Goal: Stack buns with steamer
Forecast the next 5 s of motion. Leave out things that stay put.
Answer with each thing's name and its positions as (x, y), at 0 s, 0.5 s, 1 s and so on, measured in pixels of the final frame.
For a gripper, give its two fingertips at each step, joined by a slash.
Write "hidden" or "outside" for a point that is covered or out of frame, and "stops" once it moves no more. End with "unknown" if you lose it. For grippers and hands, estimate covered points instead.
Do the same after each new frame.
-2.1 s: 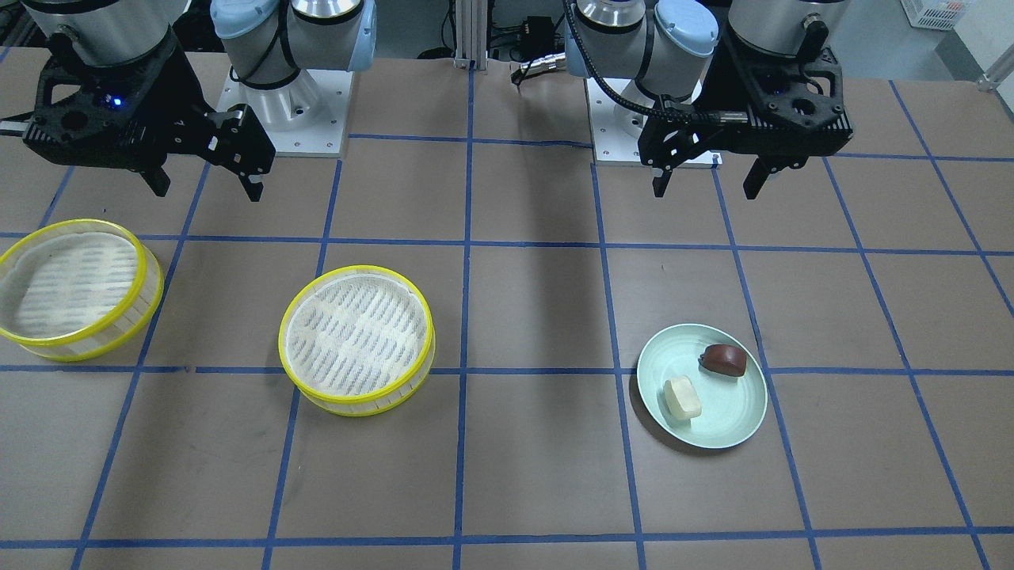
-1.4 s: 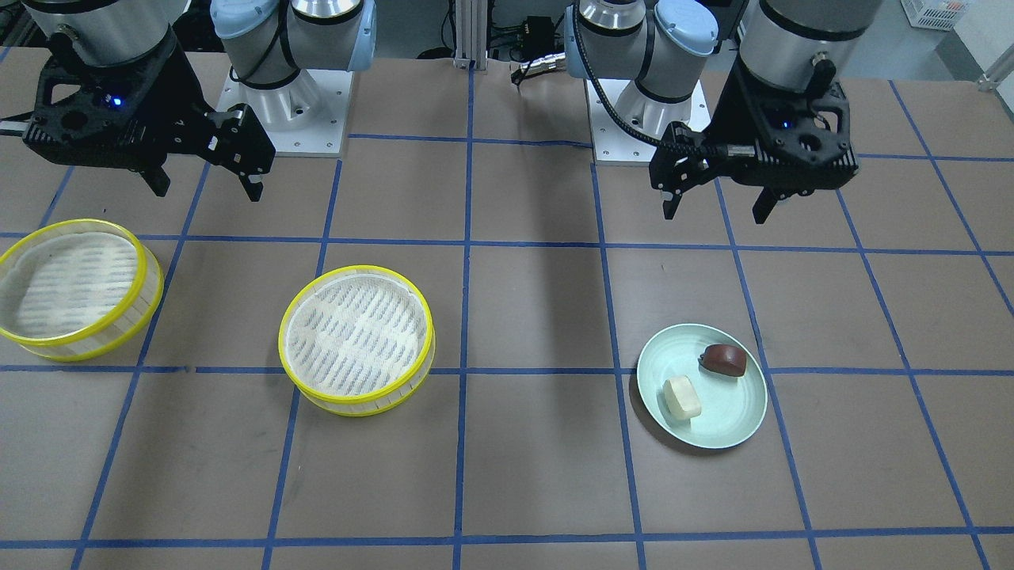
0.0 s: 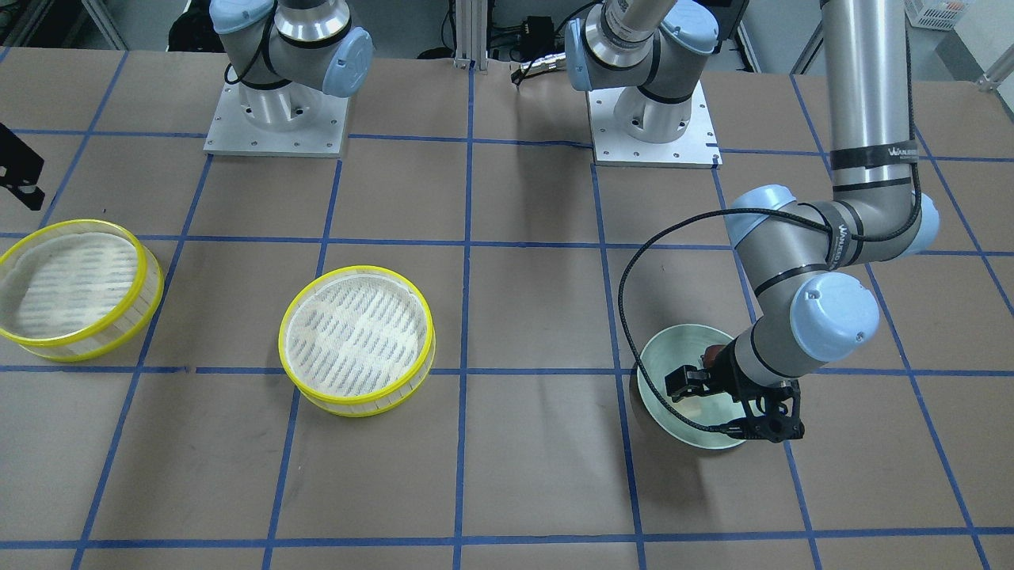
yellow-rimmed steamer basket: (76, 290) (76, 290) (76, 290) (76, 290) (76, 290) (77, 285) (78, 278) (83, 282) (90, 288) (126, 295) (207, 305)
white bun: (683, 397) (687, 397) (691, 397) (599, 371) (480, 336) hidden hidden hidden hidden (375, 348) hidden
robot's left gripper: (729, 395)/(674, 396) (711, 397)/(666, 402) (690, 398)/(680, 399) (644, 370)/(637, 371) (491, 327)/(486, 328) (393, 311)/(387, 312) (390, 314)/(368, 317) (410, 308)/(350, 315) (419, 310)/(356, 314) (523, 324)/(456, 326) (664, 338)/(599, 338)
robot's right gripper: (33, 203)/outside outside outside (19, 264)/outside (25, 269)/outside (20, 274)/outside (5, 274)/outside outside outside (70, 300)/(63, 300) (210, 302)/(203, 302)

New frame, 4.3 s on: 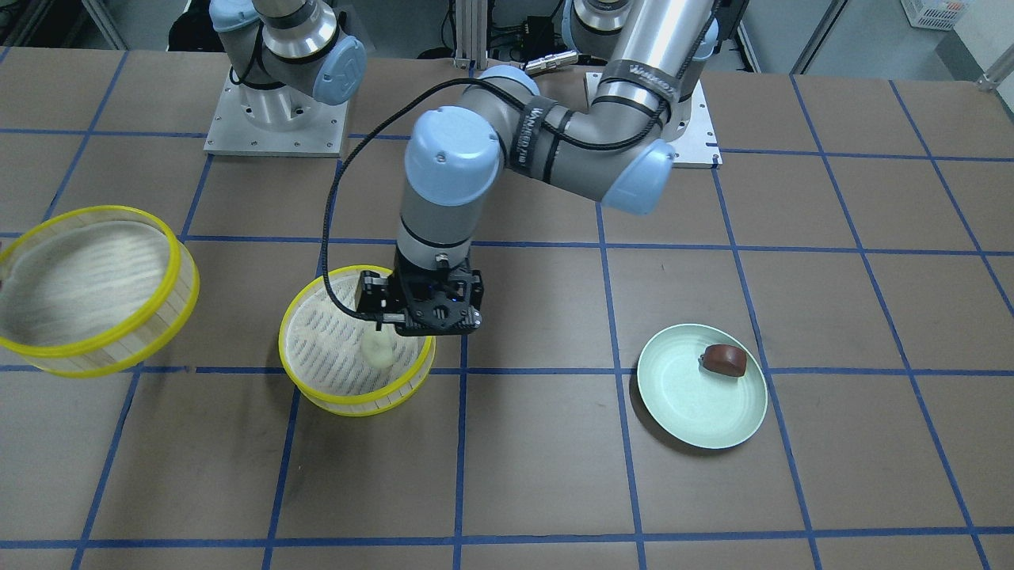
yellow-rimmed steamer basket: (93, 291) (175, 301) (256, 311) (337, 321) (345, 324) stops
robot's left gripper: (470, 325)/(404, 327) (607, 329)/(540, 332) (730, 351)/(670, 348) (750, 366)/(696, 362) (742, 362)/(691, 359) (732, 362)/(693, 359) (724, 368)/(713, 367) (711, 367)/(702, 367) (599, 328)/(589, 329) (474, 296)/(465, 298) (417, 301)/(400, 305)
robot's right gripper: (19, 293)/(11, 293) (158, 302)/(151, 302) (241, 311)/(235, 311) (261, 312)/(255, 312) (267, 318)/(261, 318) (271, 313)/(265, 313) (276, 311)/(248, 311) (273, 276)/(194, 275) (241, 209)/(146, 208) stops

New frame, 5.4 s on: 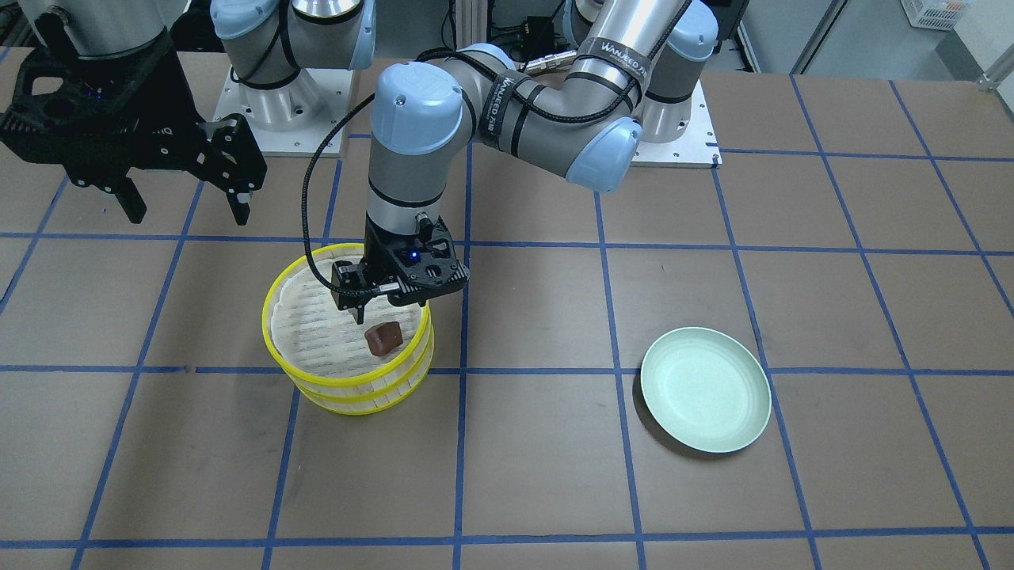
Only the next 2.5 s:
robot's left gripper: (415, 305)/(363, 319) (421, 301)/(357, 317) (486, 313)/(417, 320) (591, 300)/(518, 301) (686, 245)/(605, 244) (730, 215)/(647, 214)

